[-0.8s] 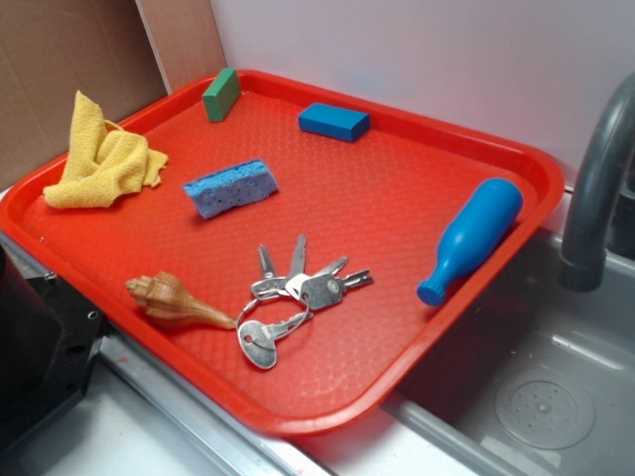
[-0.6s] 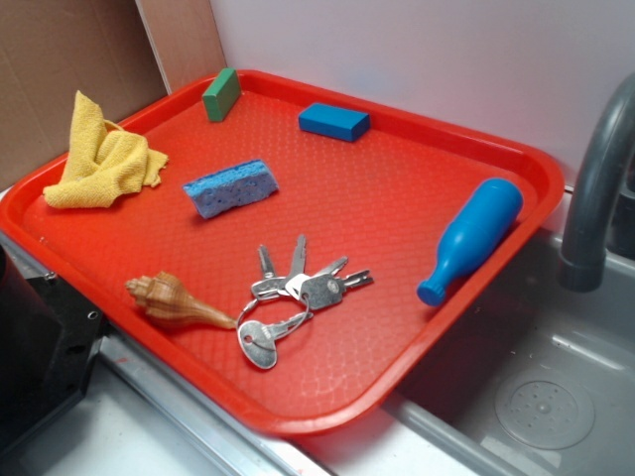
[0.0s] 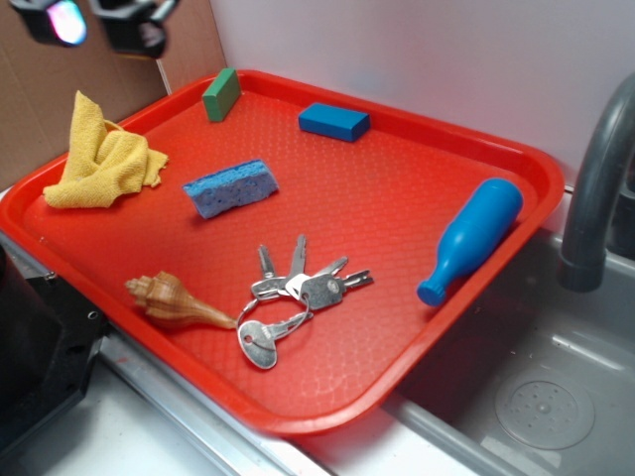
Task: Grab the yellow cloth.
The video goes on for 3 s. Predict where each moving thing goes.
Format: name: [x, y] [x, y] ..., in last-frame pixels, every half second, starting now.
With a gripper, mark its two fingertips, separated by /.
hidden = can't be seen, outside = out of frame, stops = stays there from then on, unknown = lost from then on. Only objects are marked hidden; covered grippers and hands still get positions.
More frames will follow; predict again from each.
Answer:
yellow cloth: [104, 162] [104, 162] [104, 162] [109, 167] [111, 159] [119, 106] [124, 74]
robot's right gripper: [81, 71]/[147, 79] [41, 139]/[112, 121] [26, 200]/[92, 168] [97, 206]/[153, 178] [120, 187]/[147, 179] [92, 108]/[114, 108] [93, 40]/[110, 44]

